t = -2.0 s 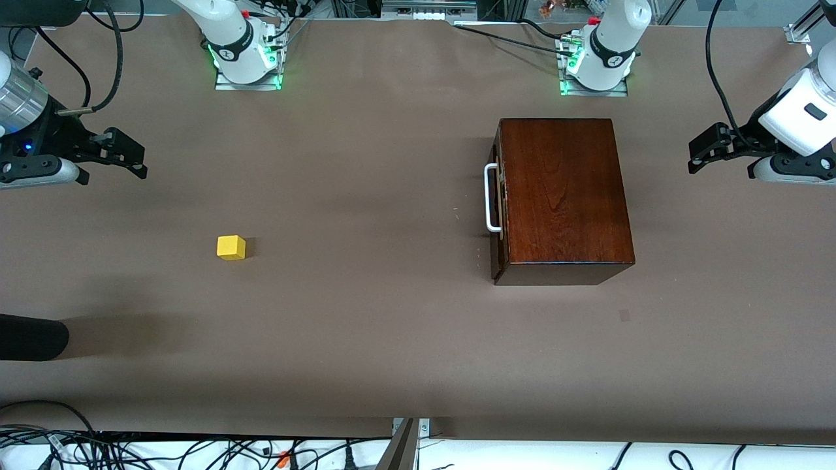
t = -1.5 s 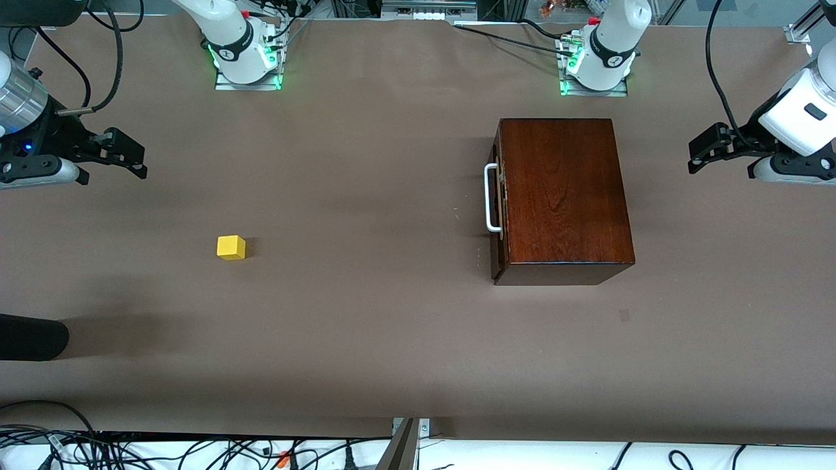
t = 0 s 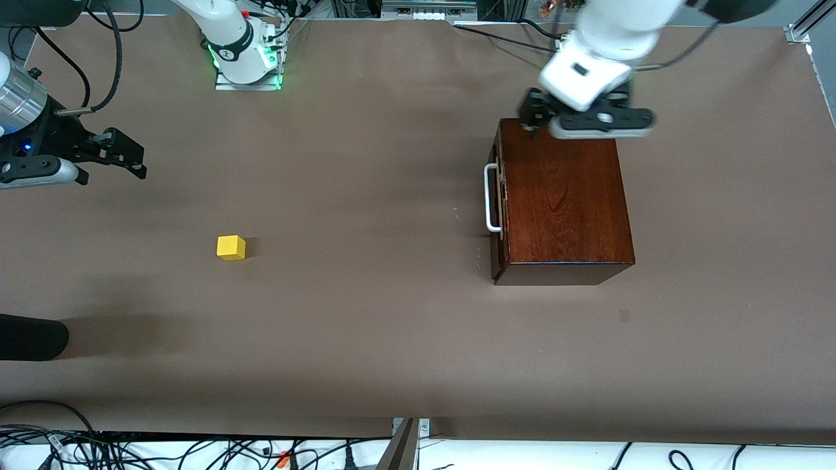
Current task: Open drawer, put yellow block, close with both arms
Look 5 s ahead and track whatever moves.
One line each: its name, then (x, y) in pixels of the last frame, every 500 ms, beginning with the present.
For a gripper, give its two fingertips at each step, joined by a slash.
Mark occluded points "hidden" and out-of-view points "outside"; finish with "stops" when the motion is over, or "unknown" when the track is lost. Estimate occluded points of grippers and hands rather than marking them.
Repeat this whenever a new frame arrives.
wooden drawer with white handle: (555, 198) (555, 198) (555, 198) (555, 198) (555, 198) (555, 198) (555, 198) (555, 198) (548, 198) (540, 198) (530, 198)
robot's left gripper: (529, 134)/(580, 133) (451, 129)/(497, 124) (438, 160)/(479, 155) (447, 183)/(485, 180) (454, 193)/(491, 190) (455, 196)/(490, 193) (455, 201)/(490, 198) (454, 201)/(489, 198) (447, 199)/(482, 196) (439, 198)/(474, 195) (430, 198)/(465, 195)
robot's right gripper: (89, 180)/(142, 174) (88, 180)/(141, 175) (87, 180)/(140, 175) (88, 180)/(141, 175) (88, 181)/(141, 176) (91, 183)/(143, 178) (96, 188)/(148, 183) (104, 193)/(154, 189) (107, 196)/(157, 190) (118, 207)/(165, 200) (121, 210)/(167, 201)

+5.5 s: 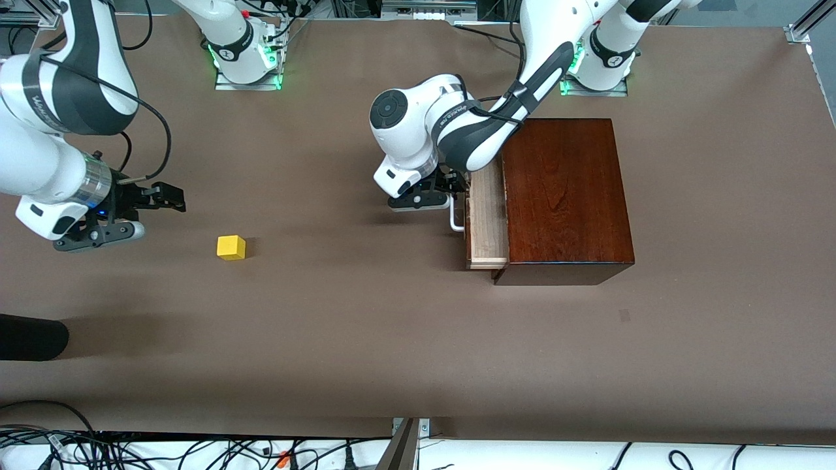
yellow block: (231, 247) (231, 247) (231, 247) (231, 247) (231, 247) (231, 247) (232, 249) (236, 247) (250, 226) (285, 196) (383, 163)
wooden drawer with white handle: (520, 198) (510, 198) (498, 198) stops
robot's left gripper: (418, 198)/(453, 195) (406, 197)/(442, 194) (396, 196)/(432, 193) (386, 193)/(424, 190) (432, 176)/(478, 172) (519, 183)/(569, 178) (581, 198)/(631, 195) (658, 179)/(710, 180) (685, 170)/(738, 173) stops
robot's right gripper: (139, 216)/(182, 208) (171, 223)/(209, 216) (189, 236)/(224, 232) (201, 242)/(235, 239) (209, 242)/(242, 240) (213, 242)/(242, 240) (219, 243)/(239, 242) (228, 246)/(249, 243) (215, 221)/(239, 215) (267, 191)/(291, 180) (367, 160)/(385, 143)

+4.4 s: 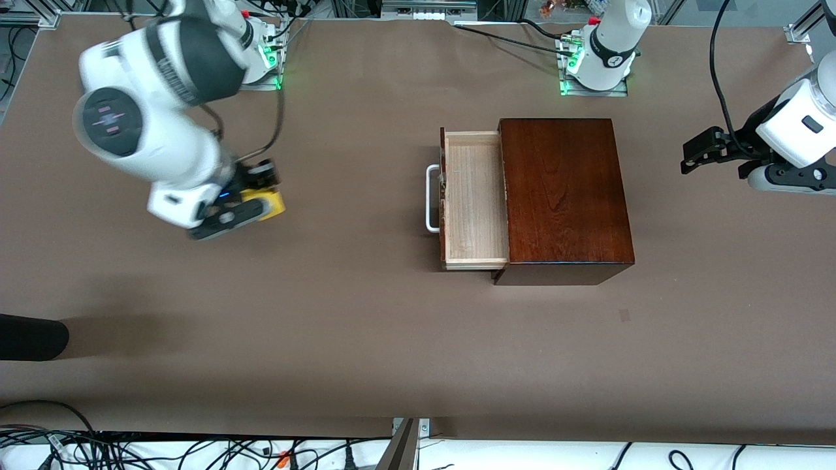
yellow block: (264, 204) (364, 169) (436, 154) (457, 160) (465, 171) (463, 184) (461, 190) stops
robot's left gripper: (684, 168)/(738, 172) (685, 168)/(739, 172) (688, 168)/(742, 172) (687, 168)/(741, 172) (687, 168)/(741, 172) (686, 168)/(740, 172) (686, 168)/(740, 172) (685, 168)/(739, 172) (684, 168)/(738, 172) (681, 168)/(735, 172) (650, 164)/(703, 172)
robot's right gripper: (245, 199)/(270, 189) (347, 165)/(367, 149) (423, 157)/(436, 138) (453, 166)/(461, 147) (460, 177)/(463, 158) (457, 190)/(457, 171) (457, 196)/(456, 178) (456, 199)/(455, 176) (453, 196)/(455, 163) (356, 202)/(379, 162) (244, 188)/(287, 149)

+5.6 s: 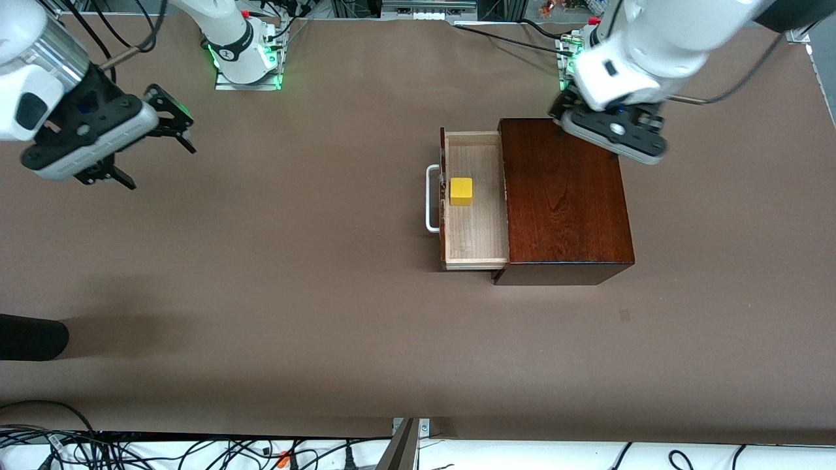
yellow block: (460, 191) (460, 191) (460, 191) (460, 191) (460, 191) (460, 191) (460, 191) (462, 191) (468, 192) (481, 191) (496, 191)
wooden drawer with white handle: (495, 198) (495, 198) (495, 198) (495, 198) (495, 198) (495, 198) (495, 198) (497, 199) (503, 200) (517, 199) (539, 198)
robot's left gripper: (560, 132)/(610, 153) (472, 111)/(512, 140) (425, 124)/(449, 160) (415, 151)/(419, 188) (415, 168)/(414, 202) (428, 167)/(428, 202) (435, 169)/(436, 204) (436, 170)/(437, 205) (444, 172)/(446, 206) (452, 172)/(455, 207) (479, 175)/(485, 210)
robot's right gripper: (135, 183)/(190, 150) (112, 151)/(165, 128) (115, 157)/(165, 149) (113, 157)/(165, 149) (98, 156)/(152, 148) (86, 158)/(141, 151) (82, 152)/(136, 147) stops

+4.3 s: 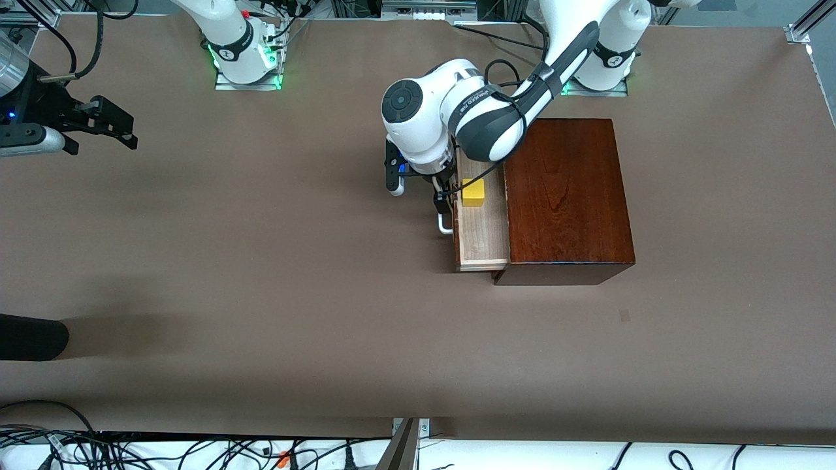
yellow block: (473, 192) (496, 191) hidden hidden hidden hidden hidden hidden hidden hidden hidden
wooden drawer with white handle: (508, 200) (533, 198) (550, 198) stops
robot's left gripper: (449, 171)/(450, 206) (473, 174)/(477, 209) (490, 178)/(496, 213) (496, 180)/(503, 215) (492, 182)/(499, 217) (455, 175)/(469, 208) (457, 160)/(492, 186) (522, 153)/(572, 171) (632, 147)/(689, 151) (681, 153)/(738, 154) (694, 165)/(750, 167)

